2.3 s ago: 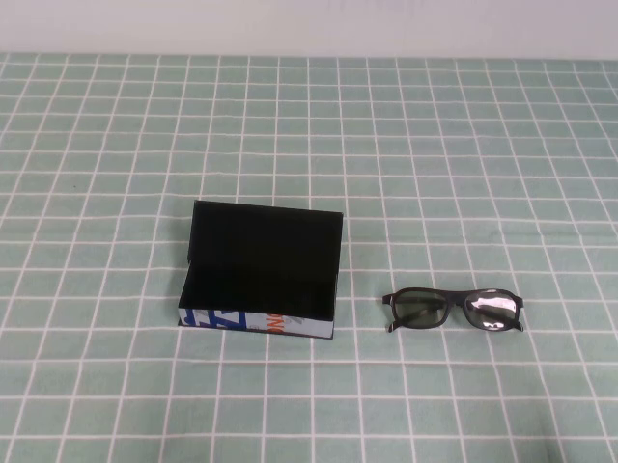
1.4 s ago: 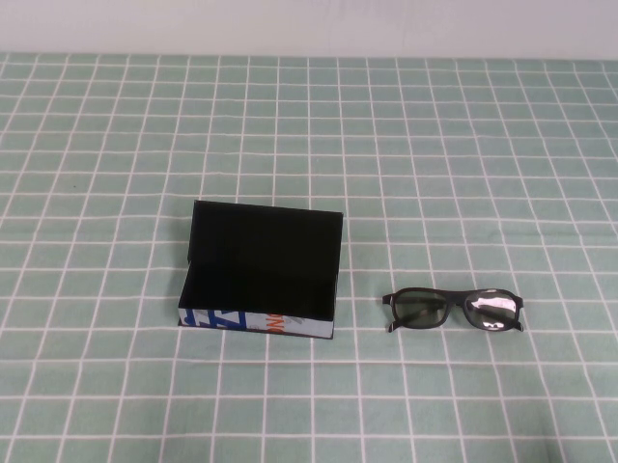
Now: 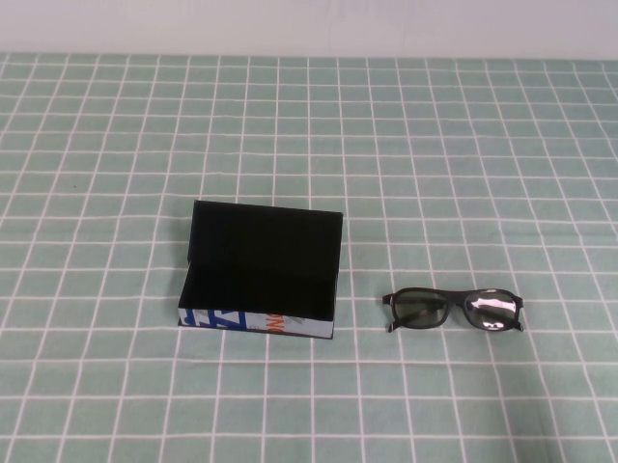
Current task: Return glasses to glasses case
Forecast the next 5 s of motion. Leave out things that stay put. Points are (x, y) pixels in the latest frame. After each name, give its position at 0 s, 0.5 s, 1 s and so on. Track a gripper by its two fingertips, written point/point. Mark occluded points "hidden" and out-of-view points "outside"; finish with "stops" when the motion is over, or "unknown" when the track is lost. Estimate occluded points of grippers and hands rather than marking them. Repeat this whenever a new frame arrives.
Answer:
black glasses: (454, 309) (454, 309) (454, 309) (454, 309) (454, 309) (454, 309) (454, 309) (454, 309) (454, 309) (447, 287) (424, 247)
robot's left gripper: outside outside outside outside outside outside (82, 196)/(82, 196) (146, 256)/(146, 256) (148, 260)/(148, 260) (148, 259)/(148, 260) (136, 256)/(136, 256)
robot's right gripper: outside outside outside outside outside (514, 185)/(514, 185) (450, 254)/(450, 254) (445, 286)/(450, 264) (452, 303)/(458, 283) (446, 305)/(447, 302) (421, 235)/(421, 234)

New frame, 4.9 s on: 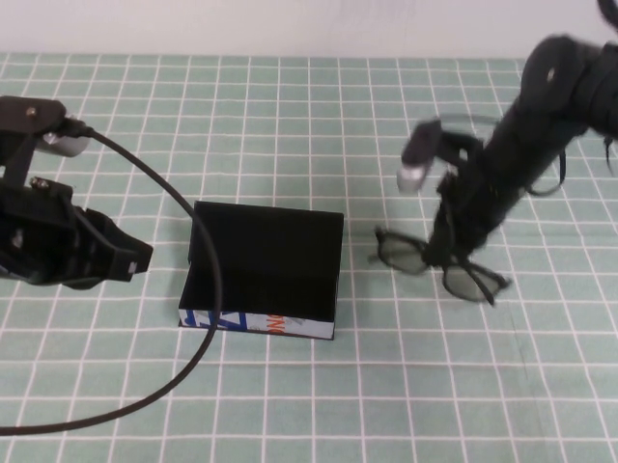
black glasses: (440, 265) (358, 230) (271, 277) (269, 285) (266, 293) (265, 298) (265, 301) stops
black glasses case: (262, 269) (262, 269) (262, 269) (263, 270) (264, 270) (265, 272) (265, 275) (265, 278) (265, 278) (264, 279) (263, 283)
robot's left gripper: (142, 258)/(142, 258) (93, 235)/(93, 235) (85, 231)/(85, 231) (85, 232)/(85, 232) (88, 238)/(88, 238) (204, 319)/(204, 319) (235, 326)/(235, 326) (231, 317)/(231, 317) (240, 338)/(240, 338) (235, 348)/(235, 348) (236, 345)/(236, 345)
robot's right gripper: (431, 262)/(432, 261) (321, 208)/(321, 207) (263, 271)/(264, 270) (265, 282)/(265, 280) (253, 260)/(255, 251) (278, 148)/(278, 148) (280, 193)/(281, 193) (278, 203)/(278, 203) (278, 204)/(278, 204) (270, 206)/(270, 206) (255, 215)/(255, 215)

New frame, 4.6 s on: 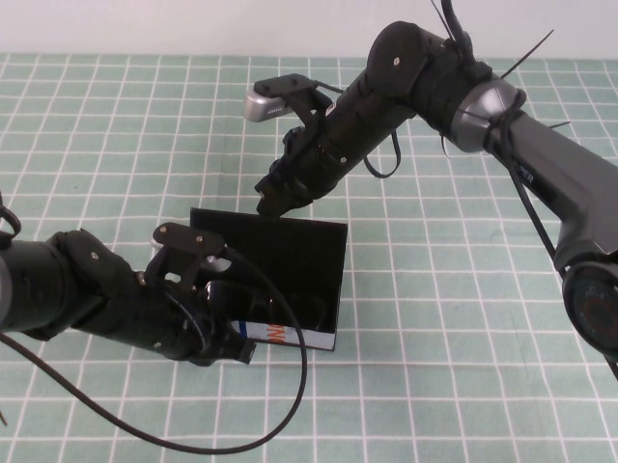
black glasses case: (264, 279) (263, 284) (261, 306) (261, 302) stops
robot's left gripper: (235, 347)/(235, 347) (236, 345)/(236, 345) (235, 343)/(235, 343) (237, 276)/(237, 276) (108, 321)/(108, 321) outside outside outside outside outside outside
robot's right gripper: (265, 211)/(265, 211) (251, 221)/(251, 221) (259, 273)/(259, 273) (253, 236)/(253, 236) (294, 125)/(295, 125) outside outside outside outside outside outside

